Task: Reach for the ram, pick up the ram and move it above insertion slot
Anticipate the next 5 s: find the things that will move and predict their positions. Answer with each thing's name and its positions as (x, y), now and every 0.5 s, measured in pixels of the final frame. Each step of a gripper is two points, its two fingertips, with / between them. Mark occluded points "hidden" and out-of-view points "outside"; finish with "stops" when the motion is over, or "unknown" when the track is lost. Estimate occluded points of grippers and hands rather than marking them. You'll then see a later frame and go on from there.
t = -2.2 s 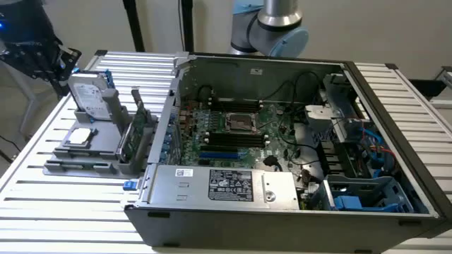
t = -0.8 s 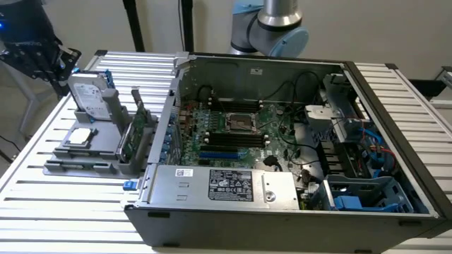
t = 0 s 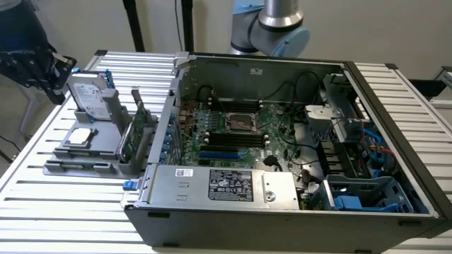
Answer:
gripper: (61, 101)/(61, 101) (63, 105)/(62, 105) (64, 109)/(64, 109) (64, 114)/(64, 114) stops

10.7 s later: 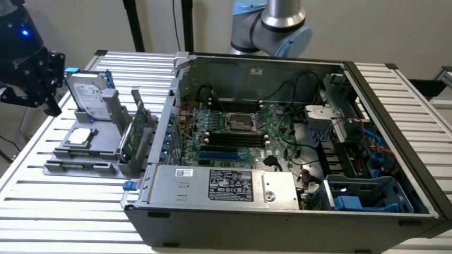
gripper: (56, 115)/(56, 115) (56, 115)/(56, 116) (57, 116)/(57, 116) (58, 116)/(57, 116) (59, 114)/(56, 117) (63, 111)/(53, 124) (66, 113)/(55, 129) (68, 117)/(57, 132) (70, 121)/(59, 136) (71, 125)/(61, 140) (72, 128)/(62, 144)

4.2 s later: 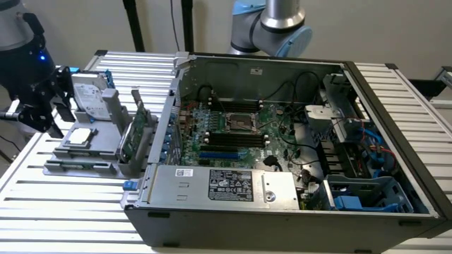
gripper: (71, 122)/(60, 138) (72, 126)/(61, 141) (72, 130)/(62, 145) (72, 133)/(63, 148) (73, 136)/(65, 151) (73, 139)/(65, 154) (74, 142)/(66, 157) (75, 144)/(68, 160) (77, 147)/(69, 162) (78, 150)/(71, 165) (80, 152)/(73, 167)

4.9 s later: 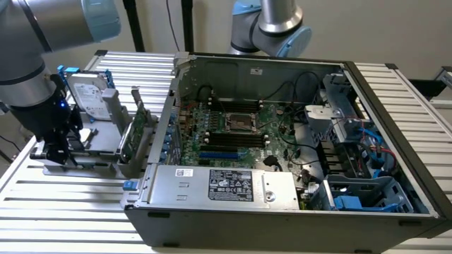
gripper: (80, 152)/(73, 167) (81, 154)/(75, 169) (83, 156)/(76, 171) (84, 157)/(78, 172) (86, 158)/(80, 173) (87, 158)/(81, 173) (87, 159)/(82, 173) (86, 163)/(84, 170) stops

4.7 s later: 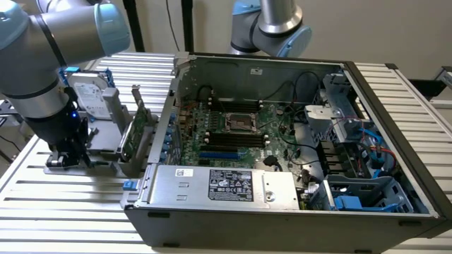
green RAM stick: (79, 164) (79, 163) (77, 160) (74, 156) (71, 151) (69, 147) (64, 140) (65, 132) (69, 123) (73, 115) (78, 107)
gripper: (86, 166)/(85, 167) (85, 165)/(85, 166) (84, 164)/(84, 165) (82, 161)/(82, 162) (79, 155)/(78, 156) (74, 148)/(74, 150) (72, 141)/(72, 143) (73, 134)/(73, 135) (78, 126)/(78, 127) (84, 117)/(83, 118) (89, 108)/(89, 109)

